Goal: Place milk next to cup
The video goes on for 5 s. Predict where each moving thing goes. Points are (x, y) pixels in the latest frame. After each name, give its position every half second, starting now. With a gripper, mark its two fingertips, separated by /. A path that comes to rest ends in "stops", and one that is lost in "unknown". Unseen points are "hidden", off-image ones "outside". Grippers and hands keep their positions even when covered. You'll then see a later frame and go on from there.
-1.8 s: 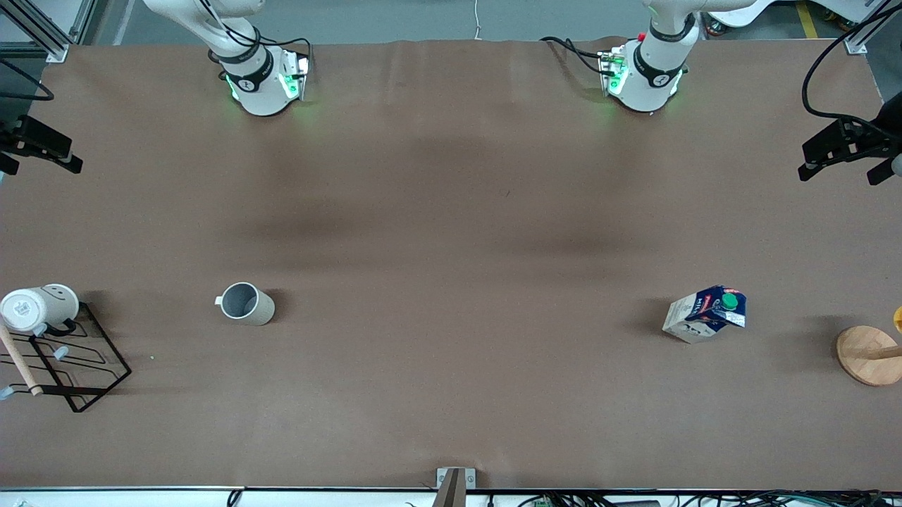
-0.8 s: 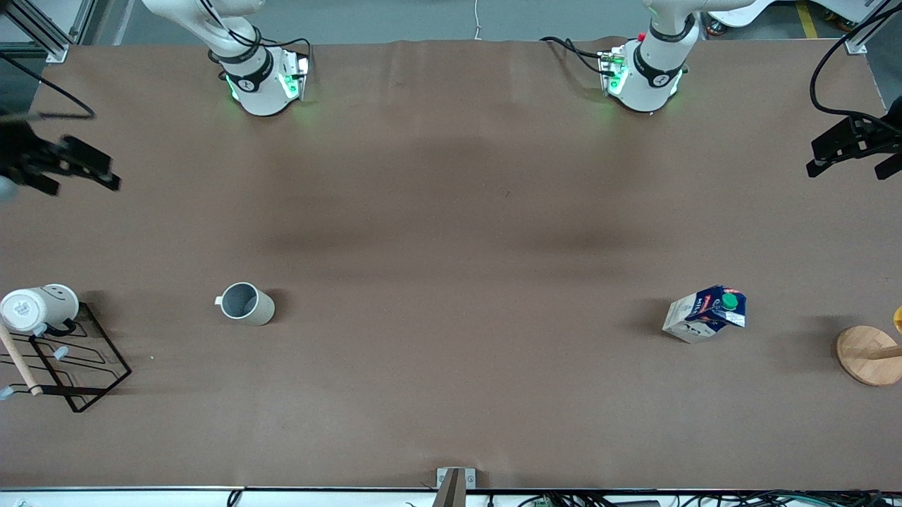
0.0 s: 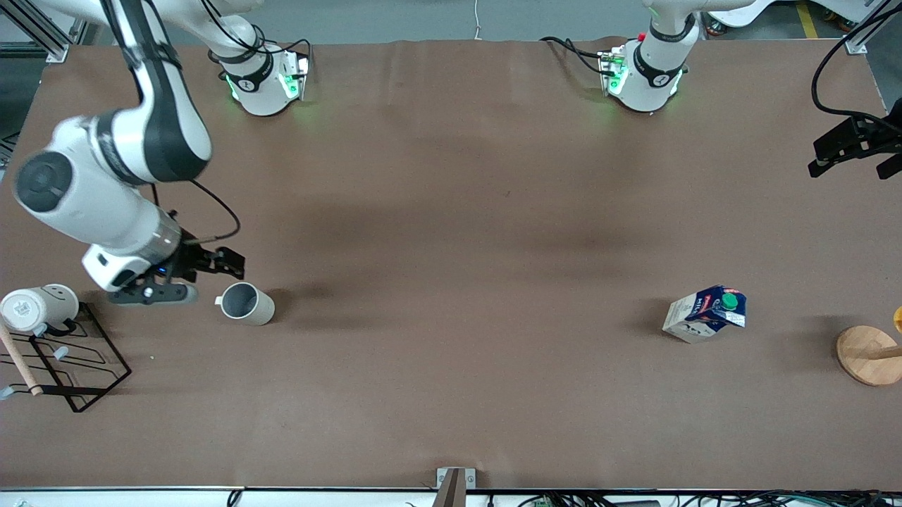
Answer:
grey cup: (245, 303) (245, 303) (246, 302) (251, 302) (280, 298) (365, 283) (421, 286) (447, 294) stops
blue and white milk carton: (705, 313) (705, 313) (705, 313) (705, 313) (705, 313) (705, 313) (705, 313) (705, 313) (702, 313) (693, 319) (616, 296)
robot's left gripper: (813, 173)/(877, 174) (814, 172)/(877, 173) (812, 171)/(875, 172) (805, 177)/(866, 178) (798, 190)/(858, 191) (760, 268)/(813, 272) (726, 291)/(773, 296) (707, 296)/(752, 304) (703, 303)/(738, 309) (708, 311)/(729, 315) (632, 302)/(653, 304)
robot's right gripper: (195, 277)/(239, 275) (233, 295)/(272, 293) (254, 294)/(283, 292) (264, 297)/(267, 297) (278, 295)/(279, 295) (384, 268)/(386, 268) (451, 288)/(453, 288) (460, 290)/(463, 290) (449, 291)/(477, 284) (443, 288)/(485, 281) (329, 262)/(379, 263)

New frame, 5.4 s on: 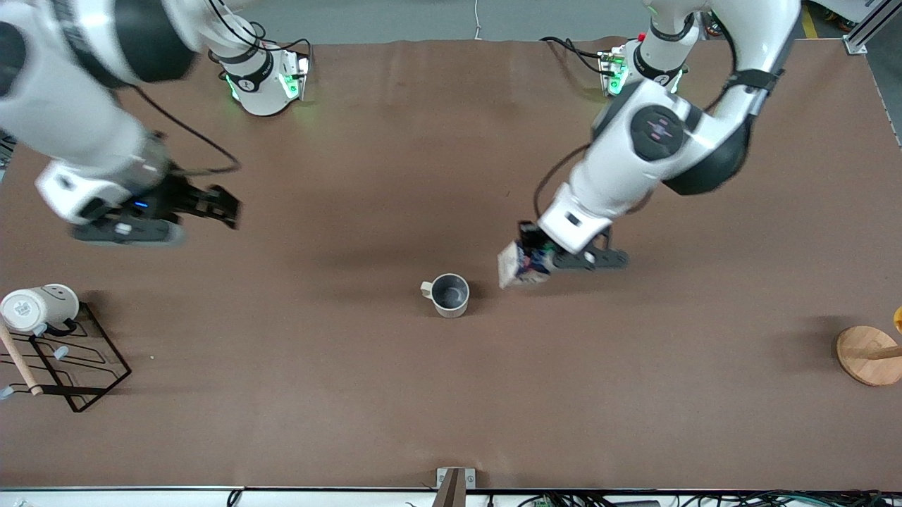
blue and white milk carton: (526, 262) (481, 222) (465, 221) (462, 236) (457, 236) stops
robot's left gripper: (528, 253)/(549, 253) (472, 202)/(493, 203) (452, 203)/(472, 204) (453, 224)/(472, 224) (444, 224)/(462, 224) (437, 224)/(464, 225) (432, 234)/(474, 233) (502, 275)/(550, 262) (627, 303)/(676, 288) (773, 244)/(831, 238) (794, 188)/(853, 186)
robot's right gripper: (182, 225)/(235, 225) (76, 164)/(132, 165) (43, 176)/(101, 176) (28, 178)/(87, 178) (28, 169)/(88, 169) (31, 168)/(90, 168) (32, 168)/(91, 167) (33, 168)/(92, 167) (35, 167)/(95, 167) (43, 168)/(103, 166) (46, 169)/(105, 167)

